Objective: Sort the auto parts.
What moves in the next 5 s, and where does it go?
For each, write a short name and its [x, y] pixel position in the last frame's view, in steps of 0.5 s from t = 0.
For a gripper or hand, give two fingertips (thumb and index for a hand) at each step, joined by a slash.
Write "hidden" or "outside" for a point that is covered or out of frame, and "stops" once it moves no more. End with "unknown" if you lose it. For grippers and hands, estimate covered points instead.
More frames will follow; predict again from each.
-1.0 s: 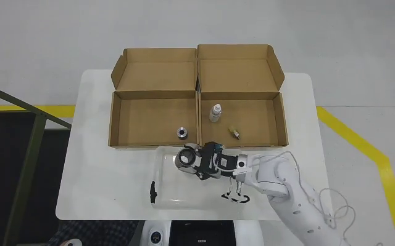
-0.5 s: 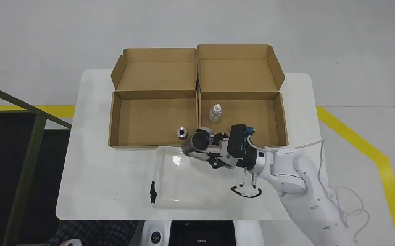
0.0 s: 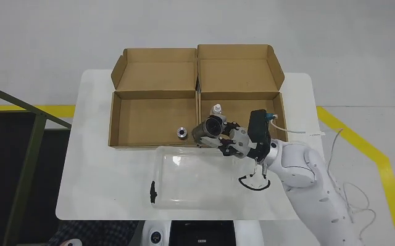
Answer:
dark metal cylindrical sleeve: [208, 129] [207, 125] [201, 121] [191, 116] [186, 114] [185, 114] [184, 116] stops
human hand: outside outside outside outside [49, 242]/[78, 231] [53, 238]/[81, 229] [49, 240]/[77, 229] [45, 242]/[74, 230] [41, 245]/[68, 232] outside outside
robot's right gripper: [201, 137]/[208, 119] [204, 132]/[210, 115] [194, 127]/[203, 112] [182, 120]/[193, 106] [178, 118]/[189, 106] [178, 118]/[189, 106] [176, 119]/[186, 107] [176, 122]/[188, 107] [171, 123]/[187, 102] [175, 129]/[197, 100] [210, 137]/[238, 104]

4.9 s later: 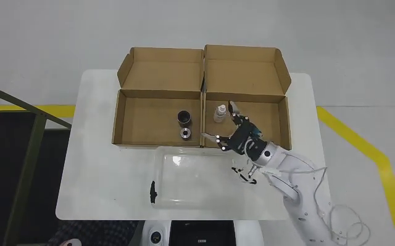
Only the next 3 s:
robot's right gripper: [202, 136]/[228, 102] [238, 141]/[272, 109] [267, 147]/[305, 124] [275, 156]/[315, 134] stops

